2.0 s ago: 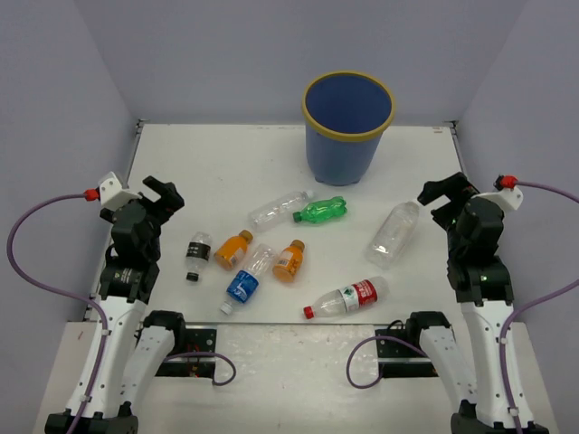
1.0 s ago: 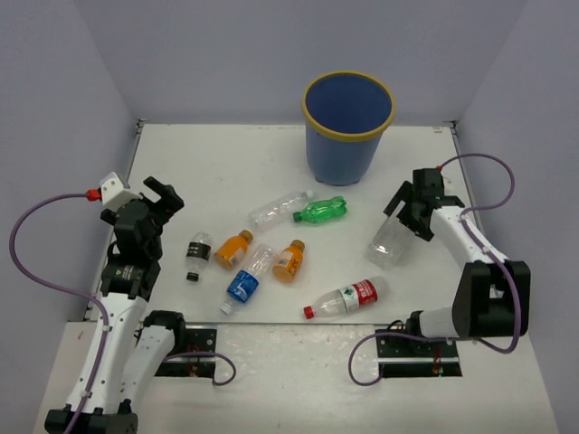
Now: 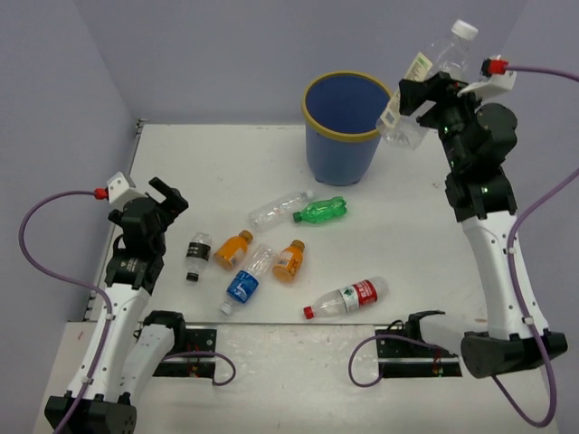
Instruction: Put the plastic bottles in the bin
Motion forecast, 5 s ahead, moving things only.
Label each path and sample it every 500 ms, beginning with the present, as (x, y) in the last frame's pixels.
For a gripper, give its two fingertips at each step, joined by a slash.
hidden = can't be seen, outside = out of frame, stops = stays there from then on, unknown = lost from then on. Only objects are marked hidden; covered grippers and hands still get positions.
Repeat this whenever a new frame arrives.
large clear bottle with white cap: (425, 88) (364, 89) (349, 118) (352, 131) (349, 125) (350, 123) (350, 123) (350, 123) (350, 123) (347, 123) (343, 122)
small bottle with black label: (197, 256) (197, 256) (197, 256) (196, 261) (198, 261) (196, 220) (244, 217) (277, 219) (307, 184) hidden hidden
robot's left gripper: (149, 211)/(175, 190) (167, 231)/(193, 212) (178, 252)/(203, 235) (184, 260)/(208, 244) (188, 256)/(205, 245) (185, 207)/(200, 199) (247, 200)/(260, 202) (277, 201)/(290, 204) (253, 190)/(278, 189) (199, 219)/(227, 205) (203, 237)/(231, 224)
robot's right gripper: (403, 81)/(432, 88) (345, 74)/(376, 73) (363, 74)/(398, 75) (374, 146)/(404, 152) (370, 180)/(398, 185) (337, 208)/(355, 195) (303, 233)/(313, 214) (267, 234)/(275, 217) (282, 202)/(290, 196) (347, 83)/(362, 84) (345, 89)/(379, 95)

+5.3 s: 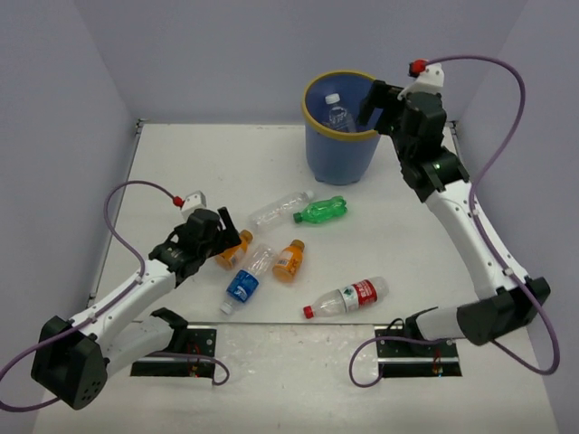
orange bottle: (233, 250) (230, 250) (227, 232) (244, 200) (299, 212) (312, 208) (306, 198) (307, 200) (318, 178) (349, 94) hidden
robot's left gripper: (208, 244)/(237, 233) (212, 255)/(241, 247) (217, 259)/(237, 254) (222, 209)/(242, 205) (304, 227)/(314, 243) (304, 211)/(316, 225) (302, 208)/(314, 223) (308, 214)/(318, 230) (295, 210)/(315, 231) (241, 247)/(271, 253) (235, 272)/(264, 275)
robot's right gripper: (364, 102)/(400, 109) (365, 165)/(398, 171) (362, 173)/(394, 178) (338, 186)/(364, 182) (310, 207)/(323, 193) (312, 209)/(325, 197) (317, 202)/(321, 197) (304, 213)/(309, 201) (313, 181)/(325, 174) (342, 89)/(364, 93) (337, 108)/(366, 112)

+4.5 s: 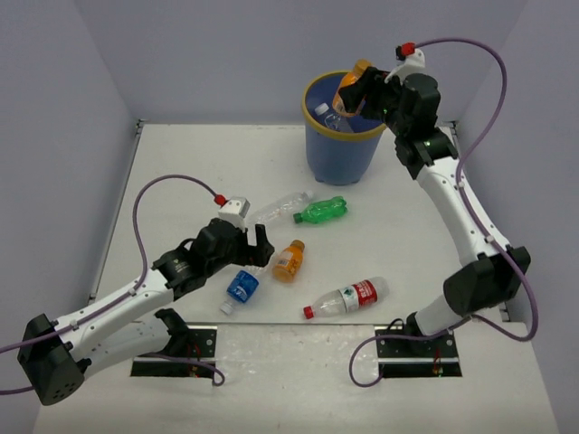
clear bottle with blue label: (249, 278) (249, 278) (253, 276) (272, 262) (289, 250) (296, 245) (300, 241) (305, 227) (318, 191) (346, 116) (342, 106)
robot's left gripper: (244, 243)/(273, 248) (236, 270)/(265, 273) (238, 281)/(257, 283) (247, 273)/(264, 276) (288, 249)/(299, 259) (294, 242)/(304, 253) (295, 239)/(305, 252) (302, 235)/(311, 247) (287, 219)/(308, 237) (268, 219)/(293, 233) (269, 232)/(295, 244)
robot's right gripper: (342, 90)/(363, 93) (337, 108)/(366, 112) (341, 147)/(367, 149) (334, 180)/(355, 179) (301, 227)/(310, 215) (301, 215)/(314, 204) (300, 216)/(312, 207) (300, 216)/(308, 209) (311, 183)/(324, 178) (360, 76)/(385, 79) (349, 73)/(385, 78)

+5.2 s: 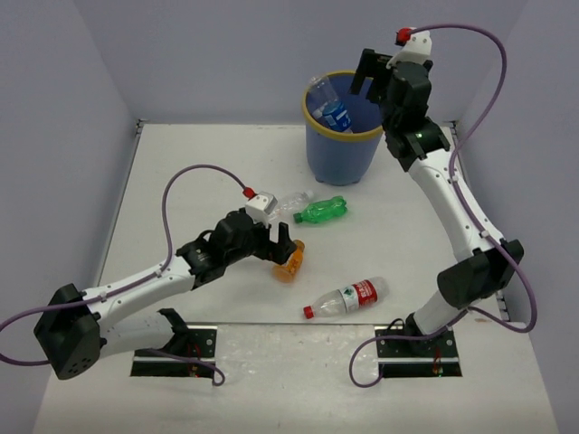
orange bottle: (289, 261) (289, 261) (289, 259) (289, 246) (320, 137) (349, 90) (354, 124) (355, 135) stops
clear bottle with red label: (348, 298) (348, 298) (348, 298) (348, 298) (348, 298) (348, 298) (348, 298) (348, 298) (348, 298) (346, 290) (358, 244)
robot's left gripper: (269, 235)/(296, 246) (274, 249)/(300, 260) (281, 256)/(295, 262) (280, 244)/(295, 251) (305, 147)/(324, 154) (337, 91)/(357, 96) (332, 93)/(365, 103) (278, 132)/(312, 143) (250, 191)/(282, 199) (237, 195)/(270, 202) (227, 199)/(259, 204)
robot's right gripper: (359, 70)/(397, 75) (376, 126)/(412, 134) (379, 174)/(410, 186) (376, 187)/(406, 197) (376, 195)/(405, 206) (379, 198)/(408, 210) (372, 206)/(399, 218) (365, 239)/(392, 252) (355, 290)/(379, 304) (344, 278)/(363, 297) (359, 240)/(365, 246)

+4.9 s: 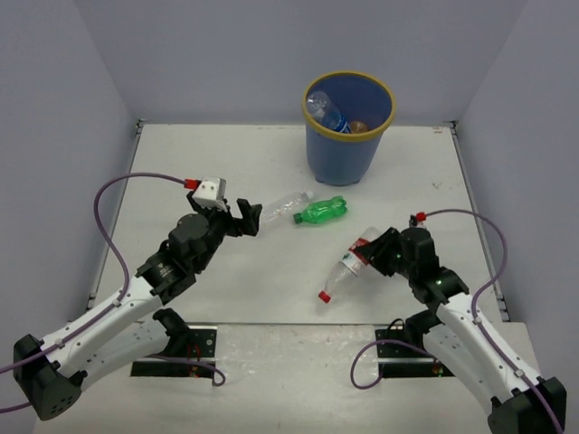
clear bottle with red label: (351, 263) (401, 117) (362, 96) (348, 100) (353, 102) stops
slim clear unlabelled bottle: (280, 210) (280, 210) (280, 210) (280, 210) (280, 210) (280, 210) (274, 186) (261, 142) (335, 47) (340, 87) (351, 108)
green bottle: (321, 211) (321, 211) (321, 211) (321, 211) (321, 211) (321, 211) (329, 218) (343, 230) (354, 238) (349, 234) (350, 236)
robot's left gripper: (227, 199)/(260, 204) (223, 200)/(255, 205) (221, 201)/(254, 205) (220, 201)/(253, 205) (211, 207)/(245, 204) (196, 213)/(228, 204) (197, 212)/(230, 204) (197, 213)/(230, 205) (199, 213)/(231, 205) stops
robot's right gripper: (357, 248)/(363, 254) (407, 96)/(418, 101) (352, 67)/(387, 68) (333, 94)/(369, 76) (306, 203)/(308, 165) (284, 220)/(279, 193) (278, 226)/(275, 211) (255, 191)/(256, 176) (307, 37)/(327, 19) (326, 88)/(343, 86) (332, 91)/(362, 88)

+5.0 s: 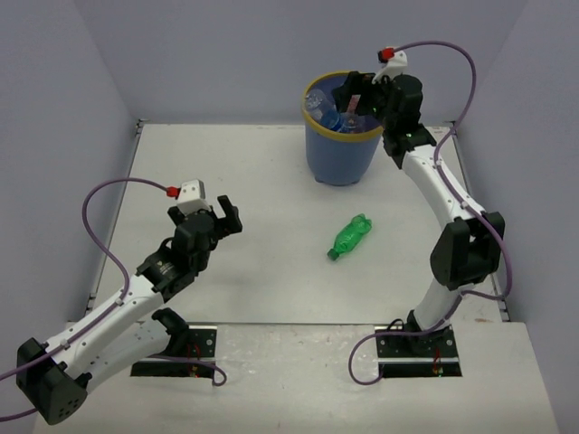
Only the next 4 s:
clear bottle with blue label: (327, 114) (327, 114) (327, 114) (327, 114) (327, 114) (326, 113) (327, 110) (340, 110) (347, 110)
clear bottle with red label: (355, 104) (355, 104) (355, 104) (355, 104) (355, 104) (354, 104) (349, 105) (340, 106) (334, 107)
slim clear unlabelled bottle: (352, 109) (351, 110) (351, 110) (351, 110) (351, 110) (351, 111) (352, 114) (360, 121) (365, 125)
green bottle: (350, 236) (349, 235) (349, 235) (352, 232) (373, 195) (406, 89) (370, 114) hidden hidden
robot's right gripper: (334, 91)/(364, 88) (373, 133)/(404, 140) (345, 216)/(371, 228) (343, 224)/(356, 232) (376, 185)/(389, 192) (405, 52)/(423, 60) (375, 62)/(410, 72) (415, 102)/(451, 119) (402, 212)/(427, 231)

